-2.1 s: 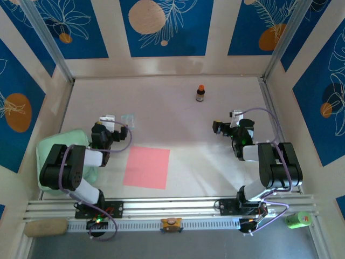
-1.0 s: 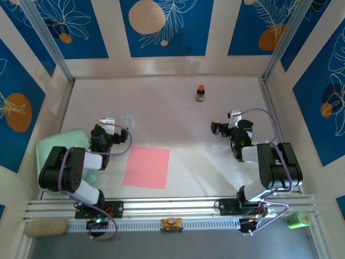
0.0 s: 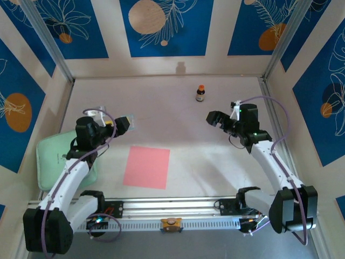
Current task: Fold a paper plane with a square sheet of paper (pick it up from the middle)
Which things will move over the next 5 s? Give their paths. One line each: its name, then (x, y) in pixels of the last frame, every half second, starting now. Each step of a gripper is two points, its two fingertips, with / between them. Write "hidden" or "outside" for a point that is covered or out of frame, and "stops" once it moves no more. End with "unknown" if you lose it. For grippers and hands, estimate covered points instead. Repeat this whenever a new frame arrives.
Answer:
pink square paper: (147, 167) (147, 167) (153, 164) (167, 158) (172, 156) stops
robot's left gripper: (112, 122)/(126, 119) (140, 160)/(153, 157) (146, 168)/(158, 166) (168, 158)/(181, 156) (157, 146)/(176, 147) (159, 152)/(176, 153) (160, 156)/(178, 156) (161, 155)/(178, 155) (163, 150)/(180, 150) (164, 148)/(182, 152) (164, 150)/(183, 155)
robot's right gripper: (209, 117)/(223, 123) (186, 144)/(200, 150) (187, 146)/(202, 152) (196, 139)/(210, 146) (197, 140)/(210, 147) (196, 141)/(208, 149) (194, 142)/(206, 151) (197, 141)/(209, 151) (201, 140)/(213, 151) (205, 139)/(216, 150) (205, 140)/(217, 151)

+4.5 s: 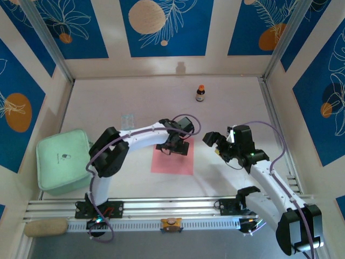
pink square paper: (173, 155) (173, 155) (173, 155) (173, 155) (173, 155) (173, 155) (173, 155) (173, 155) (174, 155) (175, 152) (179, 145)
robot's left gripper: (164, 148)/(182, 152) (164, 150)/(182, 155) (164, 151)/(182, 155) (165, 153)/(183, 157) (165, 154)/(183, 157) (165, 154)/(183, 157) (165, 154)/(182, 156) (166, 154)/(182, 156) (168, 153)/(180, 155) (169, 151)/(177, 151) (174, 144)/(179, 141)

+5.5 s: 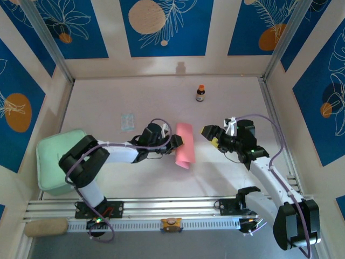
pink square paper: (184, 146) (183, 148) (182, 151) (181, 153) (180, 154) stops
robot's left gripper: (179, 145)/(183, 142) (179, 151)/(184, 148) (175, 154)/(183, 150) (170, 155)/(178, 153) (169, 155)/(177, 154) (169, 156)/(178, 154) (168, 156)/(179, 154) (165, 155)/(175, 151) stops
robot's right gripper: (201, 131)/(211, 140) (196, 134)/(205, 143) (193, 136)/(204, 145) (191, 137)/(200, 145) (189, 147)/(192, 150) (186, 154)/(186, 155) (185, 155)/(185, 155) (184, 155)/(184, 155) (184, 155)/(184, 155) (187, 144)/(188, 145) (197, 142)/(198, 143)

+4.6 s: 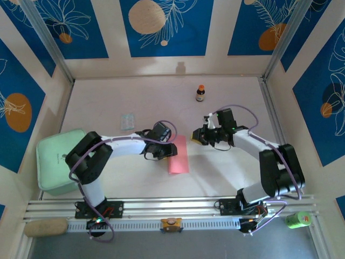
robot's right gripper: (190, 139)/(191, 139) (197, 142)/(198, 143) (197, 142)/(198, 143) (196, 143)/(197, 144) (191, 149)/(192, 149) (185, 153)/(185, 153) (185, 154)/(185, 154) (185, 153)/(186, 154) (204, 139)/(205, 140) (205, 144)/(206, 145) (204, 144)/(205, 145)

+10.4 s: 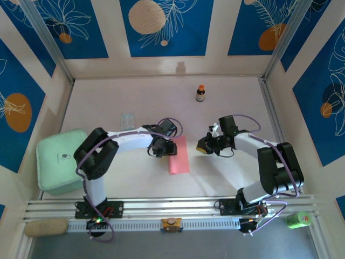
robot's left gripper: (165, 155)/(173, 154) (165, 155)/(173, 155) (165, 155)/(173, 155) (165, 155)/(173, 155) (166, 155)/(175, 154) (172, 144)/(175, 143) (178, 147)/(179, 147) (175, 152)/(175, 152) (174, 146)/(174, 146) (173, 146)/(173, 146) (174, 143)/(174, 143)
robot's right gripper: (197, 148)/(198, 149) (196, 148)/(197, 149) (190, 150)/(190, 150) (182, 153)/(182, 153) stops

